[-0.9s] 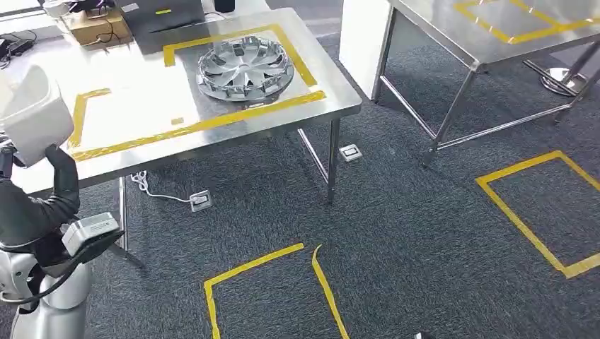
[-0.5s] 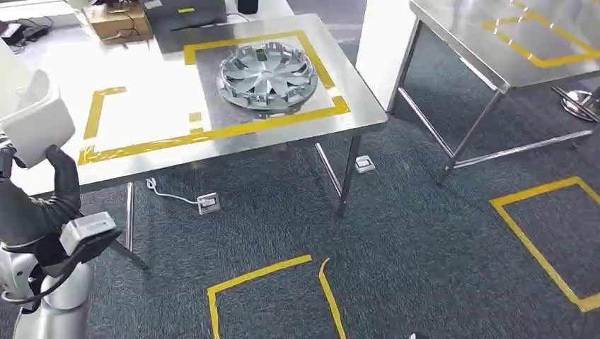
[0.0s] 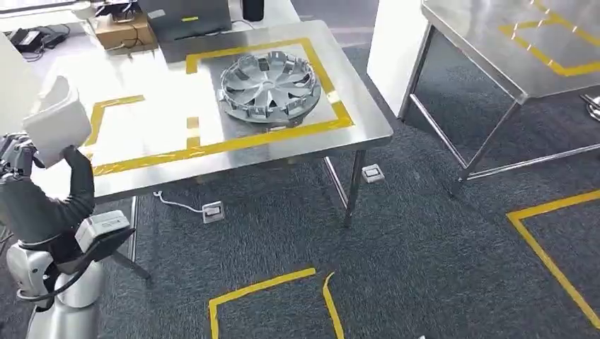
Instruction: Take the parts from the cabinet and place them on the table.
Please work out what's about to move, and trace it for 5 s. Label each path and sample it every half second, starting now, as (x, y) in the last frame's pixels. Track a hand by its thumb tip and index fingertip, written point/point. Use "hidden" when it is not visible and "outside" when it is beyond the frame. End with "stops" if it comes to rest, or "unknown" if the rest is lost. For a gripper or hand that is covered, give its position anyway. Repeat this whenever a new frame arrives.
white curved mirror cover: (56, 123) (49, 122) (30, 123) (13, 131) (12, 126) (16, 126) (21, 137) (47, 167) (90, 193) (81, 192) (72, 191)
left robot hand: (68, 150)/(30, 141) (62, 148)/(21, 142) (57, 153)/(21, 147) (43, 157)/(10, 154) (39, 146)/(6, 140) (42, 136)/(13, 128) (47, 141)/(25, 130) (53, 155)/(20, 127) (79, 165)/(21, 114) (90, 175)/(24, 124) (83, 190)/(19, 138)

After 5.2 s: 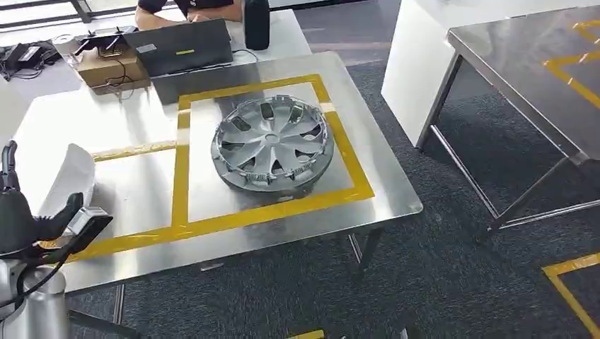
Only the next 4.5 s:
white curved mirror cover: (66, 192) (85, 170) (81, 156) (95, 131) (105, 109) (114, 94) (127, 81) stops
left robot hand: (78, 196)/(12, 143) (72, 193)/(5, 140) (76, 189)/(8, 137) (80, 183)/(14, 131) (82, 186)/(17, 137) (83, 208)/(24, 162) (89, 234)/(39, 190) (90, 267)/(56, 217) (97, 301)/(82, 257) outside

